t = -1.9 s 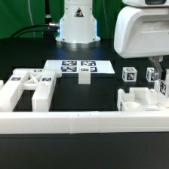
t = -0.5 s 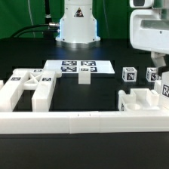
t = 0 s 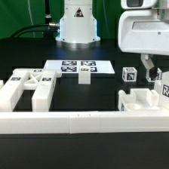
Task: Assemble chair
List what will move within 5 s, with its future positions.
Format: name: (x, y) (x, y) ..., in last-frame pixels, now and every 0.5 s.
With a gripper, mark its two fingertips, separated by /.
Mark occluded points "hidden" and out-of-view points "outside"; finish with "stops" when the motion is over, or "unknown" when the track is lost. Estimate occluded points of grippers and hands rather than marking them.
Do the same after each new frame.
gripper: (157, 78)/outside (155, 79)/outside (158, 81)/outside (164, 81)/outside (166, 80)/outside (167, 79)/outside (167, 78)/outside (160, 75)/outside (158, 78)/outside (158, 80)/outside (161, 82)/outside

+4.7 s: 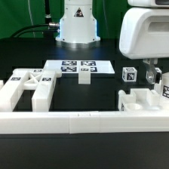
white chair seat: (143, 102) (143, 102) (143, 102) (143, 102) (143, 102) (143, 102) (143, 102) (143, 102) (143, 102) (141, 101) (138, 101)
white chair leg: (165, 91) (165, 91) (165, 91) (165, 91) (165, 91) (165, 91) (165, 91) (165, 91) (165, 91) (163, 91) (161, 91)
gripper: (158, 82)/outside (164, 82)/outside (167, 81)/outside (166, 80)/outside (167, 79)/outside (158, 78)/outside (156, 80)/outside (159, 84)/outside (161, 85)/outside (165, 83)/outside (163, 82)/outside

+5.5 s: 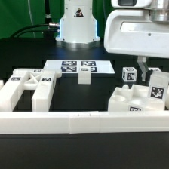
gripper: (152, 81)/outside (141, 70)/outside (130, 51)/(167, 53) (122, 53)/(159, 53) (85, 56)/(117, 56) (71, 65)/(100, 66) (70, 68)/(98, 69) (73, 71)/(99, 70) (74, 71)/(101, 71) (71, 69)/(97, 70) (72, 74)/(98, 75)

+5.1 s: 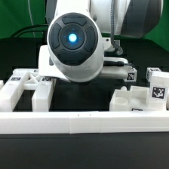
white chair leg: hidden hidden (90, 67) (92, 63) (98, 56) (102, 58) (109, 63) (116, 68) (122, 73) (123, 76) (123, 80)
gripper: (73, 75)/(98, 75) (80, 75)/(92, 76) (83, 69)/(95, 69) (86, 63)/(98, 63) (92, 55)/(105, 55) (95, 53)/(110, 53) (101, 53)/(116, 52) (107, 52)/(123, 52) (113, 60)/(130, 60) (114, 63)/(131, 64) (115, 66)/(131, 66)

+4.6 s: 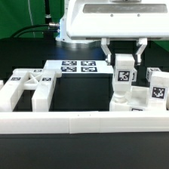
white chair leg: (123, 77) (123, 80) (123, 83) (120, 84) stops
gripper: (115, 64)/(131, 64) (115, 67)/(131, 67) (115, 72)/(131, 73) (110, 74)/(135, 75) (101, 61)/(138, 62) (102, 58)/(140, 58) (95, 66)/(132, 65) (100, 72)/(136, 72) (112, 72)/(130, 72) (113, 72)/(130, 72) (115, 71)/(129, 74)

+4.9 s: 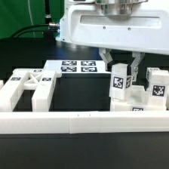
white chair seat: (137, 100) (135, 100) (134, 100) (134, 100) (134, 100) (134, 100) (134, 100) (134, 100) (135, 100) (139, 100) (143, 101)
white chair leg: (158, 88) (157, 88) (156, 89) (156, 89) (156, 89) (156, 89) (156, 89) (156, 89) (157, 89) (161, 88) (165, 89)
white chair leg: (121, 83) (120, 84) (119, 85) (119, 85) (119, 85) (119, 85) (119, 85) (118, 85) (118, 85) (123, 86) (129, 87)
gripper: (114, 72)/(129, 74) (114, 72)/(125, 75) (113, 72)/(120, 77) (112, 69)/(130, 77) (105, 70)/(136, 75) (102, 73)/(139, 74) (100, 75)/(137, 73) (104, 75)/(132, 73) (110, 75)/(127, 74) (114, 74)/(129, 76) (120, 74)/(131, 78)

